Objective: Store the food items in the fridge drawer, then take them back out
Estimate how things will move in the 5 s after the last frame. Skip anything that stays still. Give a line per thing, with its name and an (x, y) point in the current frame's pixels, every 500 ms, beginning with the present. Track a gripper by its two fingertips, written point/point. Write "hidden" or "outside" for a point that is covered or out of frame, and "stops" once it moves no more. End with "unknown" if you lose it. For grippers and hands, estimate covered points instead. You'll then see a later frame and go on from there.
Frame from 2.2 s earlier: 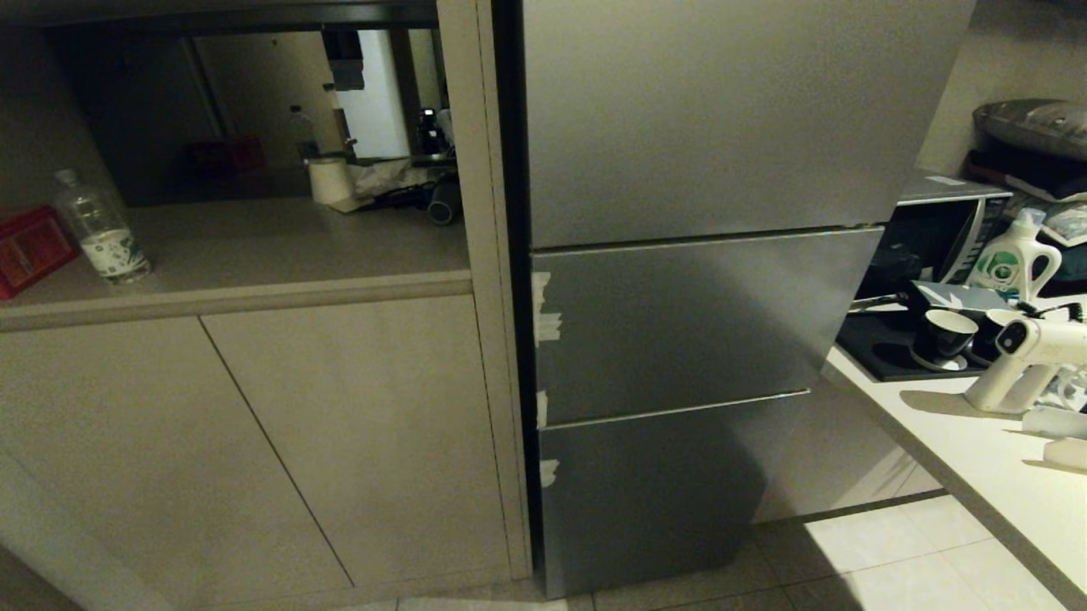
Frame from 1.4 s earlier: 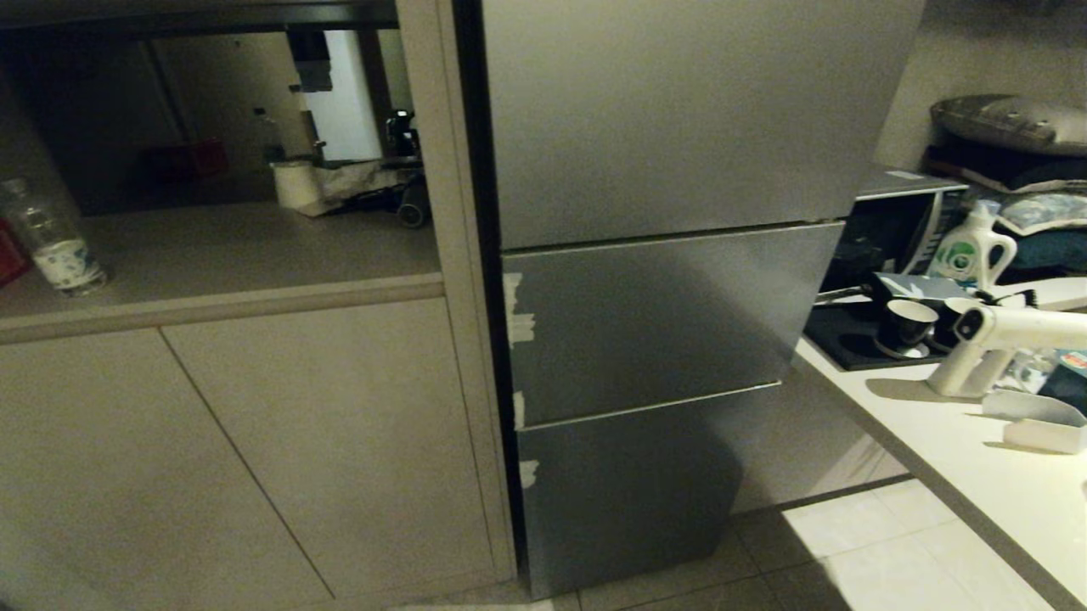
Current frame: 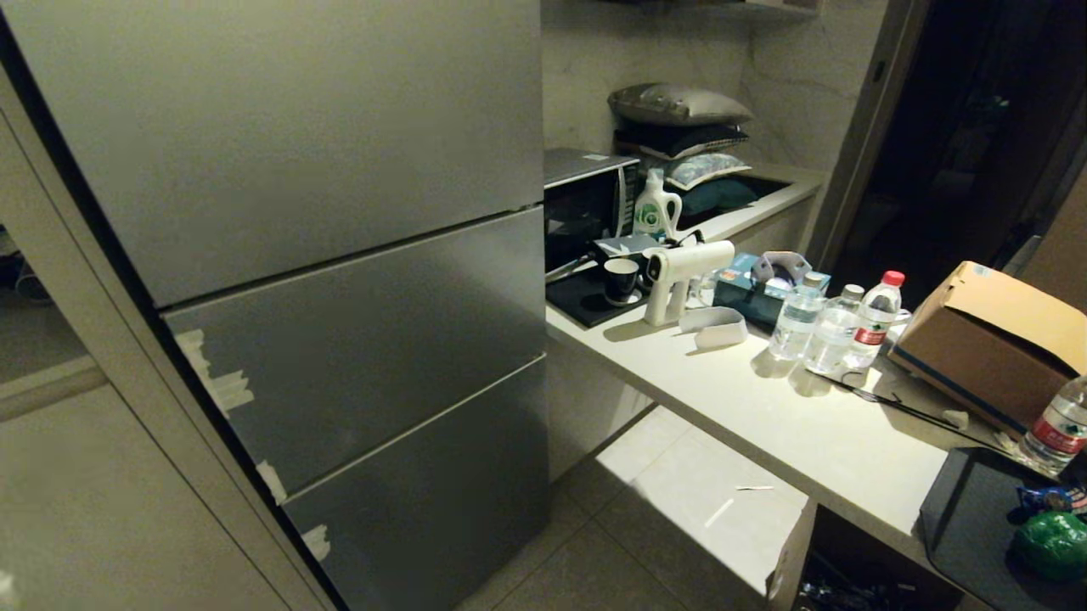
robot's left gripper: outside (88, 371)/(93, 370) (148, 378)/(152, 378) (149, 377)/(152, 376) (163, 353)/(166, 352) (194, 364)/(197, 363) (204, 380)/(207, 379) (214, 384)/(216, 383) (160, 386)/(163, 385) (189, 374)/(191, 373) (207, 370)/(209, 368)

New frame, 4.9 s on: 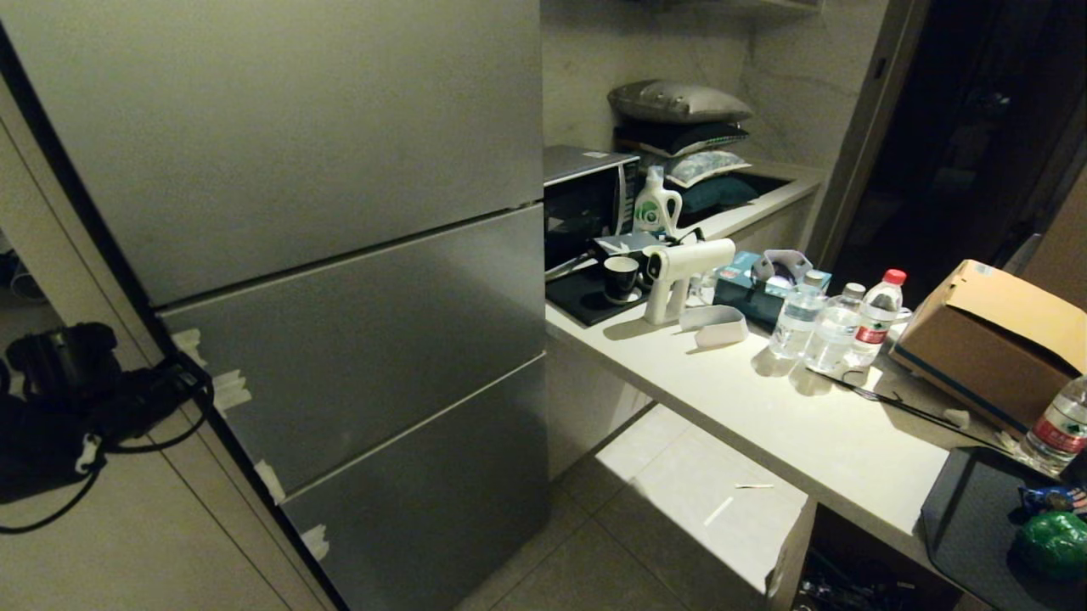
silver middle fridge door: (396, 339) (398, 343) (401, 347) (405, 352) (416, 364) (427, 375) (464, 386) (560, 390) (600, 373) (640, 356) (664, 347)
robot's left gripper: (206, 369)/(208, 368) (223, 372)/(225, 371) (242, 374)/(244, 373) (242, 384)/(244, 383) (240, 410)/(243, 409) (254, 456)/(257, 455) (232, 443)/(235, 442) (193, 340)/(196, 340) (132, 309)/(136, 309) outside outside

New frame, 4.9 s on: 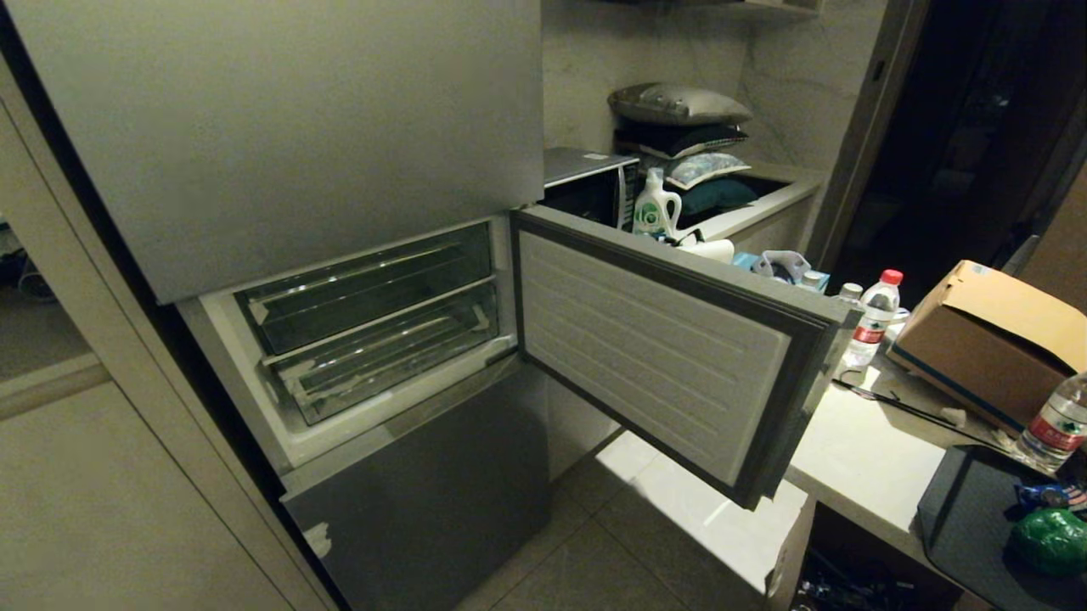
silver middle fridge door: (664, 346) (662, 348) (669, 348) (718, 350) (830, 368) (978, 408) (1068, 437) (1077, 429) (1084, 413) (1085, 391) (1085, 360)
clear plastic fridge drawer: (389, 351) (389, 351) (395, 350) (438, 343) (533, 333) (665, 335) (750, 345) (753, 339) (758, 328) (763, 315) (769, 296)

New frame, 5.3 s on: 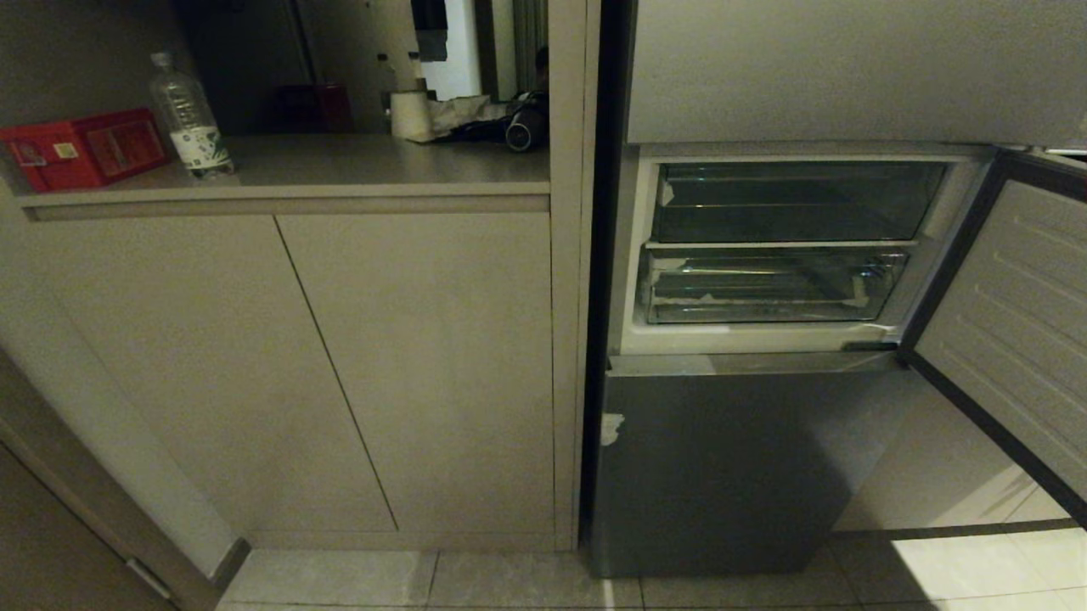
silver middle fridge door: (1085, 341) (1085, 322) (1085, 340) (1073, 370) (1070, 380) stops
clear plastic fridge drawer: (773, 285) (776, 273) (789, 289) (818, 319) (825, 327) stops
robot's right gripper: outside outside outside outside outside (1022, 511)/(1024, 510) (839, 412)/(841, 412) (743, 389)/(775, 384) (696, 356)/(751, 350) (681, 348)/(746, 344) (672, 332)/(740, 328)

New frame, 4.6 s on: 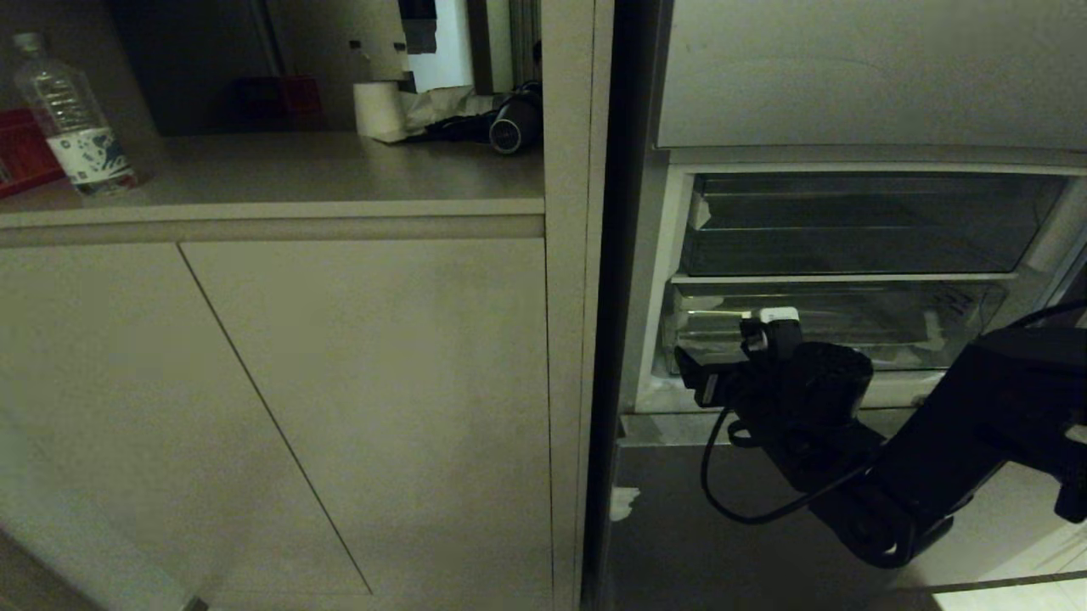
clear plastic fridge drawer: (825, 328) (825, 328) (825, 328) (825, 328) (825, 328) (827, 329) (834, 336) (841, 343) (850, 352) stops
robot's right gripper: (679, 346)/(745, 342) (669, 331)/(737, 328) (668, 324)/(736, 321) (666, 320)/(734, 318) (671, 322)/(731, 320) (679, 319)/(697, 318) (683, 322)/(685, 322) (700, 339)/(702, 339) (721, 387)/(723, 387) (723, 408)/(757, 403) (727, 393)/(790, 384)

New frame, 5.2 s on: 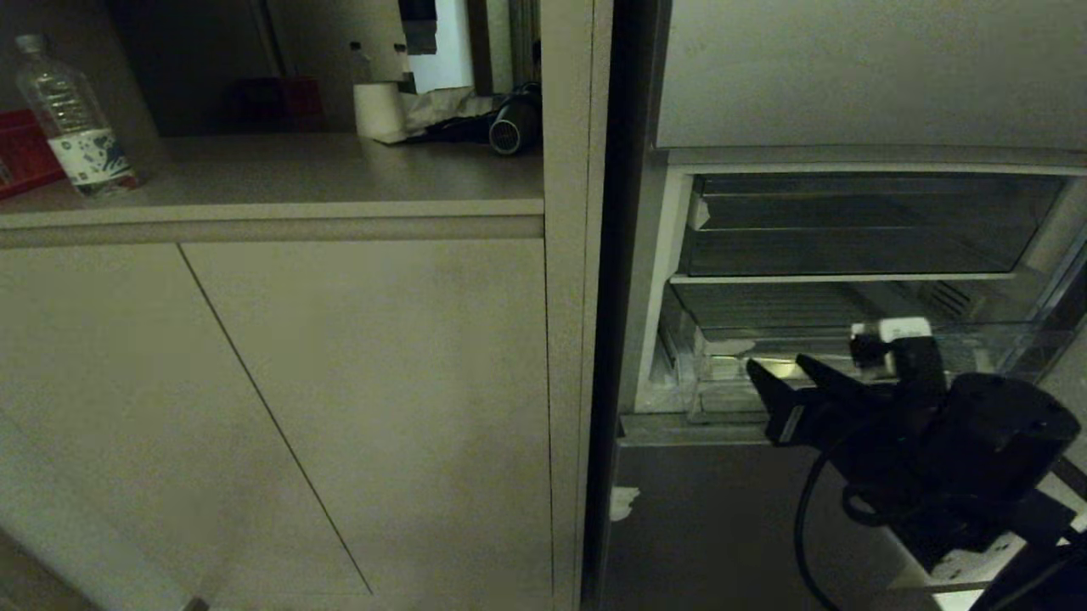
clear plastic fridge drawer: (849, 355) (849, 355) (849, 355) (851, 357) (856, 366) (863, 375) (873, 388) (884, 403) (895, 417) (902, 424) (904, 426)
robot's right gripper: (755, 361)/(802, 357) (829, 274)/(831, 274) (814, 287)/(816, 287) (810, 309)/(812, 309) (814, 322)/(816, 323) (844, 343)/(846, 343) (876, 362)/(878, 362) (884, 387)/(886, 387) (900, 408)/(902, 408) (922, 426)/(924, 426) (942, 448)/(944, 448)

